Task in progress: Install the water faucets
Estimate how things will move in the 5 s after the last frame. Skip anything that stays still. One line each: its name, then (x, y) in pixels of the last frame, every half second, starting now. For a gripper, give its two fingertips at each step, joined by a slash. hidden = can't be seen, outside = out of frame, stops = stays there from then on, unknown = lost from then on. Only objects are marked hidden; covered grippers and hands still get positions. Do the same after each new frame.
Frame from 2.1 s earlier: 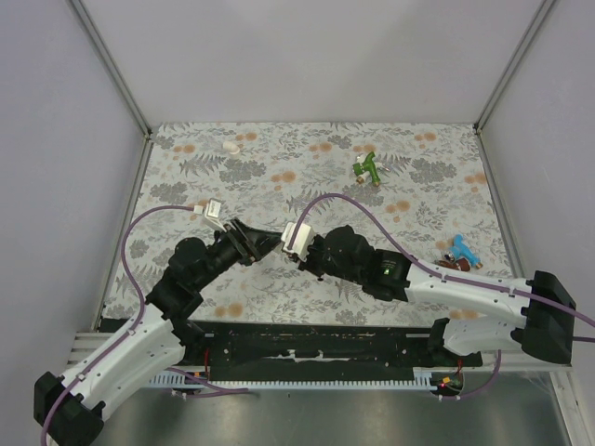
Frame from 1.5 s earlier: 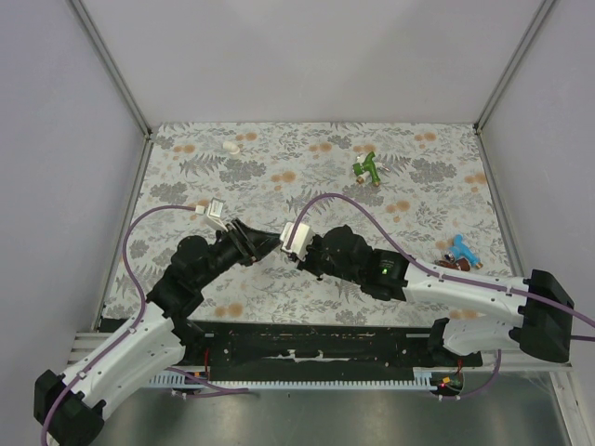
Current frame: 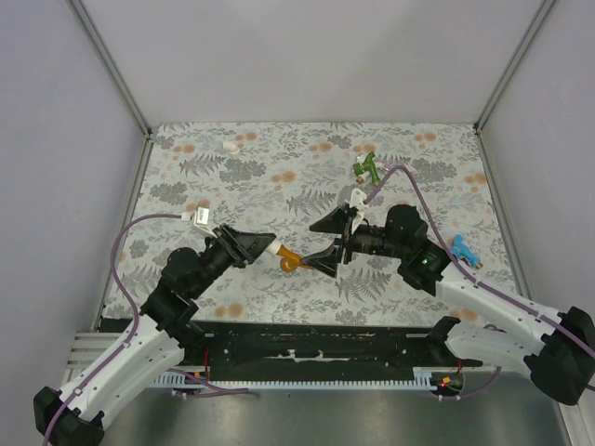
orange faucet: (293, 260) (295, 256) (297, 251) (293, 251) (286, 247) (278, 240) stops
white elbow pipe fitting: (271, 244) (270, 241) (270, 237) (267, 235) (260, 229) (250, 221) stops
robot's left gripper: (266, 236)/(273, 234) (267, 234)/(272, 229) (266, 230)/(270, 225) (266, 227)/(269, 224) (263, 219)/(269, 225) (249, 212)/(258, 215) (245, 212)/(255, 209) (243, 214)/(253, 210) (242, 213)/(253, 209) (244, 214)/(254, 209) (247, 216)/(257, 211)
robot's right gripper: (301, 258)/(310, 228) (299, 259)/(307, 231) (292, 266)/(298, 240) (289, 251)/(290, 246) (284, 248)/(284, 246) (288, 240)/(292, 236) (277, 260)/(285, 249) (281, 265)/(299, 237) (271, 275)/(284, 241) (262, 264)/(277, 234) (264, 254)/(278, 231)

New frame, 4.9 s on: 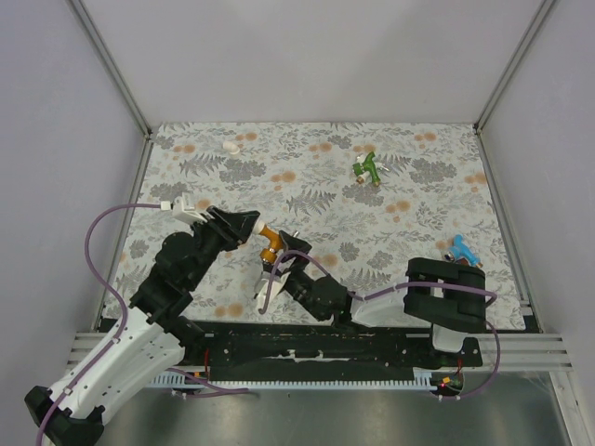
orange faucet: (274, 242) (278, 241) (288, 233) (290, 234) (298, 257) (288, 254) (288, 251) (287, 246) (290, 242) (293, 240) (297, 239)
white elbow pipe fitting: (254, 223) (255, 222) (260, 225) (262, 228) (274, 238) (268, 238) (265, 236) (262, 232) (263, 228) (267, 227) (271, 227)
robot's left gripper: (246, 215)/(256, 211) (247, 211)/(256, 208) (254, 216)/(263, 216) (261, 217)/(270, 222) (280, 228)/(286, 238) (261, 224)/(269, 224) (258, 224)/(265, 220) (255, 224)/(262, 218) (257, 219)/(262, 213) (261, 219)/(265, 213) (266, 220)/(270, 214)
robot's right gripper: (263, 256)/(278, 231) (266, 254)/(281, 229) (285, 237)/(291, 225) (286, 229)/(286, 223) (292, 230)/(301, 218) (321, 226)/(342, 208) (319, 241)/(341, 229) (311, 250)/(329, 227) (294, 271)/(308, 237) (288, 253)/(305, 225) (294, 239)/(298, 232)

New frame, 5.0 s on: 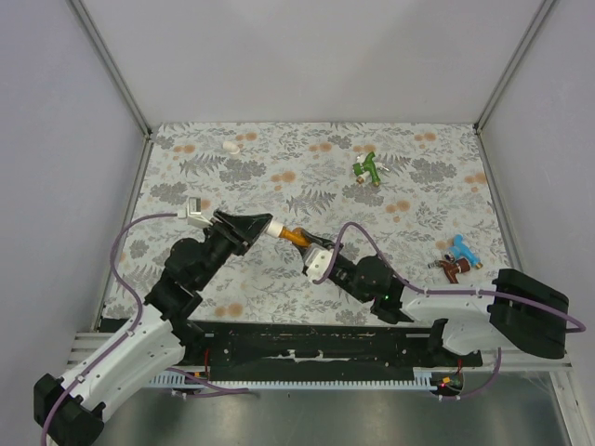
orange faucet: (297, 239) (301, 241) (303, 246) (307, 246) (303, 246) (302, 241) (315, 241) (336, 232) (327, 246) stops
white elbow pipe fitting: (271, 227) (276, 225) (279, 226) (281, 227) (278, 226) (274, 222) (281, 224) (313, 214) (306, 234) (297, 236) (301, 232)
robot's left gripper: (266, 221)/(270, 215) (268, 215)/(272, 215) (267, 219)/(274, 221) (277, 223)/(284, 225) (278, 223)/(281, 226) (269, 217)/(273, 224) (244, 218)/(256, 224) (233, 233)/(257, 236) (208, 236)/(235, 234) (208, 231)/(234, 230) (214, 229)/(238, 231)
robot's right gripper: (294, 239)/(298, 233) (295, 242)/(299, 235) (303, 250)/(307, 243) (305, 252)/(309, 245) (301, 252)/(305, 245) (296, 244)/(297, 239) (310, 242)/(313, 238) (336, 234)/(342, 232) (322, 249)/(327, 249) (322, 236)/(341, 238) (369, 223)/(399, 226)

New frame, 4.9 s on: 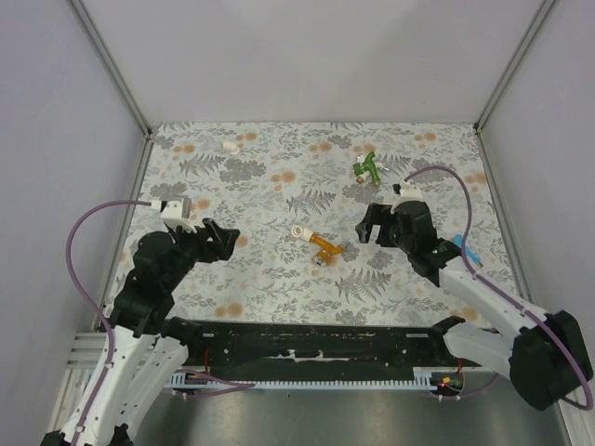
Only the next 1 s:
robot's left gripper: (213, 229)/(237, 230) (186, 225)/(210, 227) (162, 227)/(186, 223)
robot's right gripper: (359, 227)/(387, 228) (438, 203)/(471, 210) (459, 212)/(499, 220)

